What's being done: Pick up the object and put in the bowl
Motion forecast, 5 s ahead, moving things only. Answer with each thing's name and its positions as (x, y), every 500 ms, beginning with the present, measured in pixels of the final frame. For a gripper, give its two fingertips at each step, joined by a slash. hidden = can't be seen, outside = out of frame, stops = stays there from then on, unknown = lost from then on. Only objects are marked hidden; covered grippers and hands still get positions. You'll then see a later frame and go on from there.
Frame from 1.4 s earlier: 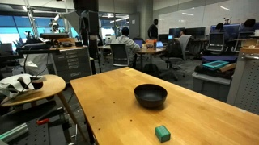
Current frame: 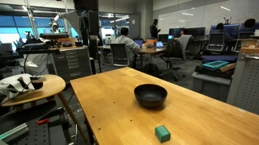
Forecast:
gripper: (93, 47)/(86, 45) (93, 49)/(87, 47) (107, 58)/(101, 57) (120, 71)/(115, 67) (131, 85)/(127, 79) (142, 99)/(137, 90) (154, 113)/(147, 101) (160, 124)/(151, 109) (164, 132)/(153, 115) (164, 137)/(153, 120) (165, 140)/(155, 126)

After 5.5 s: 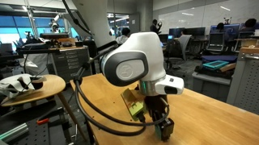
green block: (162, 133) (169, 124) (177, 112) (181, 96) (176, 81) (162, 77) (150, 77) (147, 86) (146, 94) (146, 98) (146, 98)
gripper: (165, 138)/(158, 130) (170, 132)/(163, 124) (182, 120)/(173, 114) (189, 102)/(179, 98) (182, 82)/(173, 80) (166, 74)/(159, 73) (153, 80)/(147, 79) (150, 89)/(144, 86) (148, 97)/(143, 94) (155, 97)/(143, 91) (162, 90)/(149, 85)

